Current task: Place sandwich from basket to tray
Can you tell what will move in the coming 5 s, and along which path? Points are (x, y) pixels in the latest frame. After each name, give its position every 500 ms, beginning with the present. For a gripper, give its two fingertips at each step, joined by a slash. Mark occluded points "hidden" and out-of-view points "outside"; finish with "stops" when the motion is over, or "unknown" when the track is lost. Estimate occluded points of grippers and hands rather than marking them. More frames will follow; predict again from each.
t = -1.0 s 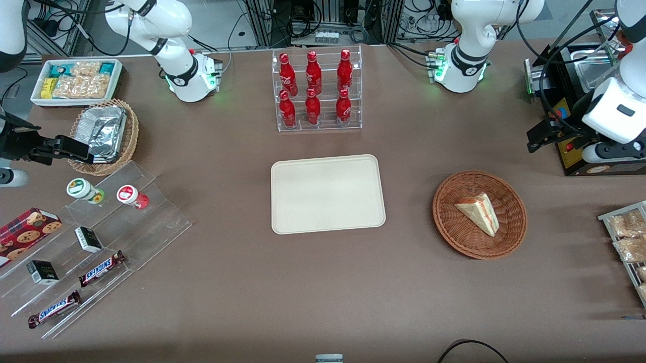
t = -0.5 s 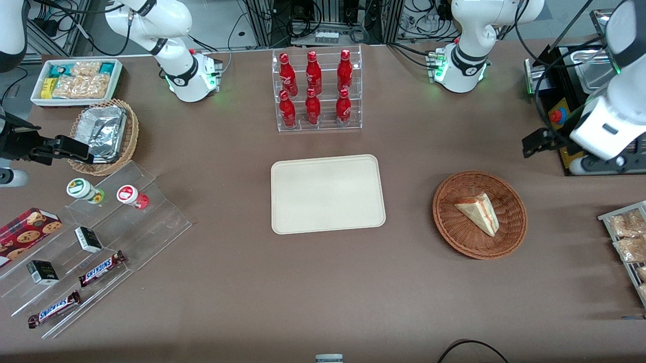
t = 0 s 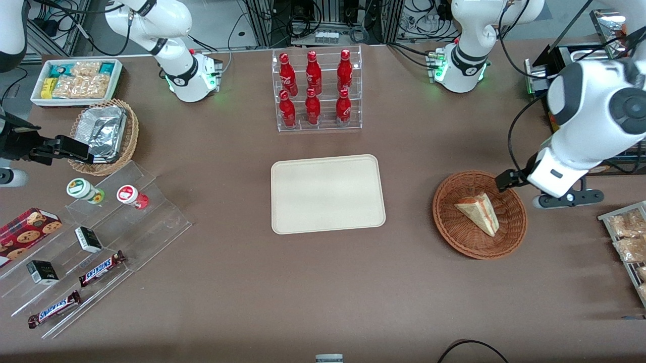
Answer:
triangular sandwich: (480, 213) (480, 213) (480, 213) (480, 213) (481, 215) (480, 220) (446, 219) (382, 211) (348, 203) (332, 198) (326, 193)
gripper: (501, 189)/(535, 185) (486, 206)/(512, 194) (478, 211)/(500, 197) (472, 214)/(493, 199) (473, 210)/(483, 204) (484, 212)/(489, 209) (445, 207)/(450, 206) (372, 195)/(377, 194) (338, 189)/(343, 189) (326, 184)/(330, 184) (325, 182)/(329, 182)

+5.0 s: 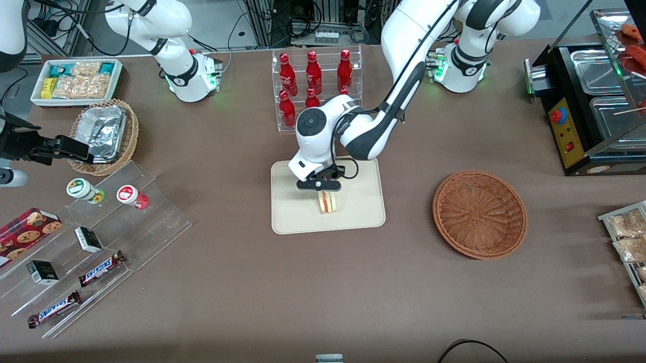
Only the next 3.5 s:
gripper: (324, 181)/(329, 181) (315, 180)/(336, 180) (332, 181)/(362, 178) (398, 174)/(433, 165) (464, 159)/(502, 154) (512, 143)/(552, 140) (534, 151)/(574, 147) (538, 160)/(580, 158)

